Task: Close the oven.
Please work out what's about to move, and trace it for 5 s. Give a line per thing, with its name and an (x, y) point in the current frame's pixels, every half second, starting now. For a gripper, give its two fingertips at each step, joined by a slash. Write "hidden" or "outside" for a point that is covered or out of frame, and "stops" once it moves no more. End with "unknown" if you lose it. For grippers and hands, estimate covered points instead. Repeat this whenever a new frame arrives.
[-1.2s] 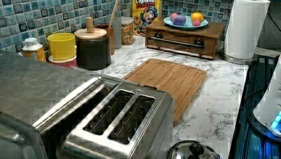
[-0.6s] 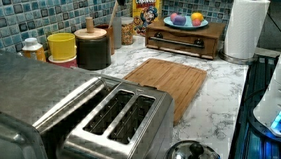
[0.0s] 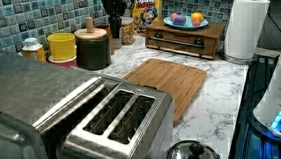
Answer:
black robot gripper: (114, 38)/(118, 37) (112, 43)/(115, 43) (112, 54)/(115, 53) (113, 66)/(116, 66) (113, 73)/(116, 72) (111, 78)/(115, 78) (107, 77)/(111, 76) (108, 76)/(111, 76) (108, 75)/(111, 74) (98, 63)/(101, 63) (81, 62)/(84, 61)

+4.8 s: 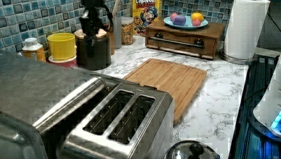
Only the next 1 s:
black robot gripper: (89, 57)/(93, 57) (70, 68)/(73, 67) (65, 71)/(69, 70)

